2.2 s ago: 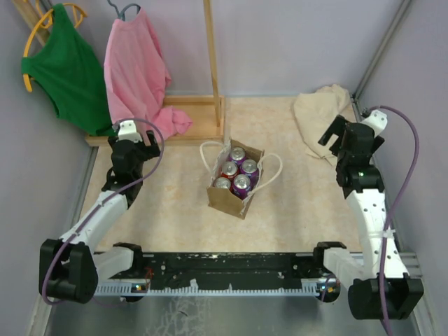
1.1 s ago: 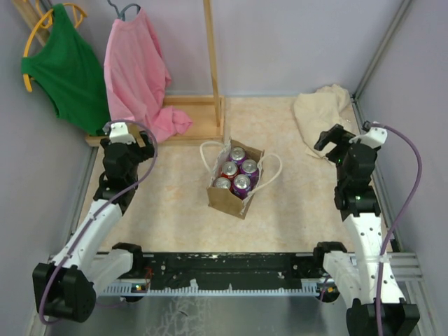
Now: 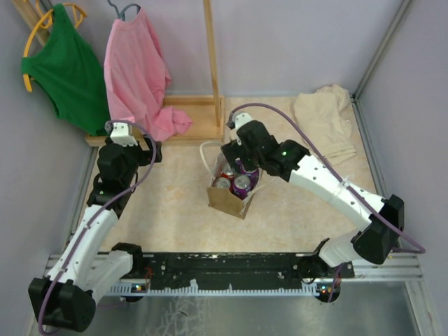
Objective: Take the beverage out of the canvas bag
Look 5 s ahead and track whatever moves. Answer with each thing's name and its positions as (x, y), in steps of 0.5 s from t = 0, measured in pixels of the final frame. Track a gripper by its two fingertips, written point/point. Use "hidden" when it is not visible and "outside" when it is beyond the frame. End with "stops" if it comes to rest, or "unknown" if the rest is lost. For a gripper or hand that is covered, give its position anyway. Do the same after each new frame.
robot's left gripper: (135, 144)/(160, 142) (137, 145)/(161, 143) (139, 146)/(163, 144) (141, 148)/(164, 145) (142, 149)/(165, 147) (142, 149)/(165, 147) (143, 149)/(166, 147) (144, 149)/(167, 147) stops
robot's right gripper: (233, 165)/(256, 152) (234, 185)/(253, 174) (230, 194)/(251, 181) (234, 199)/(254, 186) (234, 195)/(252, 184) (236, 194)/(251, 185) (236, 193)/(250, 184) (234, 195)/(253, 183) (235, 193)/(250, 185) (236, 189)/(251, 181) (236, 184)/(251, 175)

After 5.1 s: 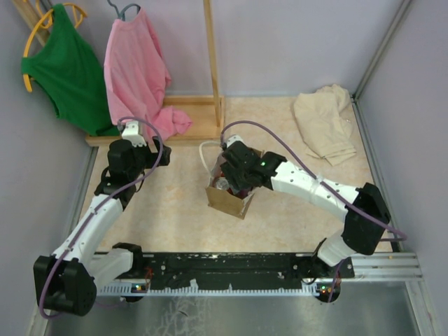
purple soda can: (242, 183) (243, 176) hidden hidden (303, 144) (295, 143) stops
robot's left gripper: (147, 150)/(170, 148) (148, 151)/(170, 149) (149, 151)/(171, 149) (149, 150)/(171, 149) (150, 151)/(172, 149) (151, 153)/(172, 151) (151, 153)/(172, 151) (151, 154)/(173, 152) (152, 154)/(173, 152) (154, 155)/(175, 154) (156, 159)/(177, 157)
robot's right gripper: (236, 184)/(251, 175) (236, 171)/(253, 162) (251, 121)/(270, 115) (304, 108)/(324, 109) (298, 139)/(315, 140) (290, 144)/(306, 144) (284, 144)/(301, 142) (281, 143)/(304, 141) (280, 95)/(309, 94) (229, 143)/(247, 135) (221, 174)/(242, 165)

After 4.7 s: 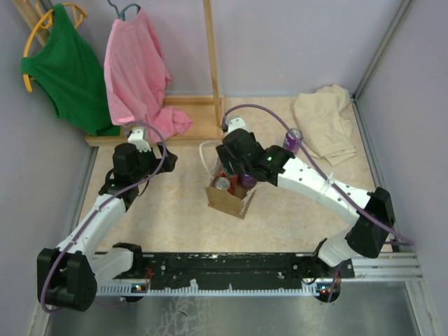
robot's right gripper: (228, 166)/(246, 158) (216, 179)/(237, 170) (214, 183)/(233, 176) (213, 191)/(232, 182) (214, 193)/(232, 186) (214, 194)/(230, 187) (218, 194)/(234, 186) (220, 185)/(236, 176) (218, 168)/(235, 158) (233, 134)/(252, 127) (267, 95)/(286, 93)

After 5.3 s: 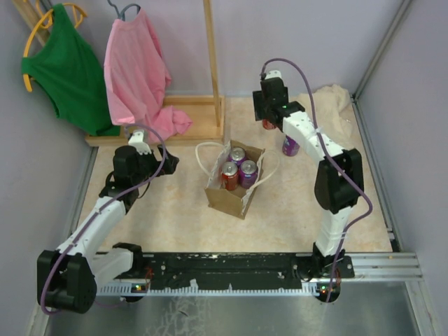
red soda can: (270, 118) (268, 133) (269, 141) (269, 141) (269, 141) (269, 141) (269, 141) (269, 141) hidden (269, 141) (269, 141)
robot's right gripper: (261, 113)/(278, 110) (260, 136)/(275, 133) (260, 139)/(276, 137) (258, 133)/(280, 131) (280, 128)/(299, 131) (284, 169)/(296, 171) (297, 142)/(315, 145) (260, 131)/(278, 122) (237, 165)/(251, 149) (237, 174)/(250, 158) (237, 178)/(250, 162)

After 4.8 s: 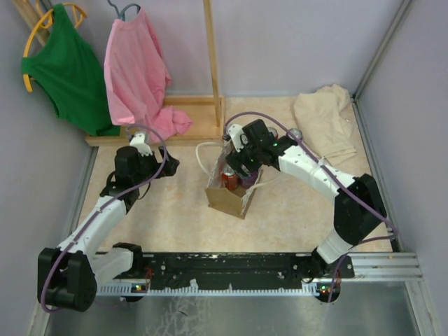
purple soda can: (249, 173) (249, 173) (249, 173) (249, 172) (255, 166) hidden hidden (316, 145) (303, 159) (297, 164) (297, 165)
robot's right gripper: (237, 175)/(251, 159) (238, 178)/(249, 165) (239, 177)/(249, 165) (240, 177)/(250, 165) (245, 164)/(257, 152) (249, 138)/(265, 127) (287, 105)/(309, 101) (313, 133)/(332, 134) (294, 155)/(311, 155) (290, 157)/(306, 158) (289, 159)/(306, 159)

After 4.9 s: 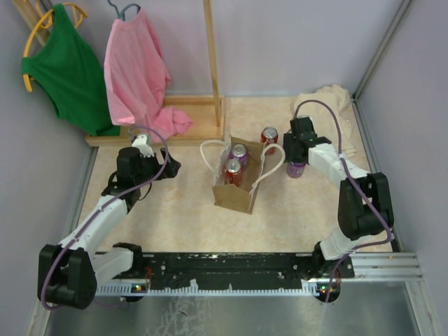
robot's right gripper: (289, 159)/(306, 159) (286, 158)/(308, 158) (304, 116)/(330, 120) (246, 119)/(268, 115) (232, 142)/(249, 138) (226, 154)/(245, 150) (228, 153)/(248, 150) (231, 154)/(251, 151) (230, 154)/(248, 152) stops

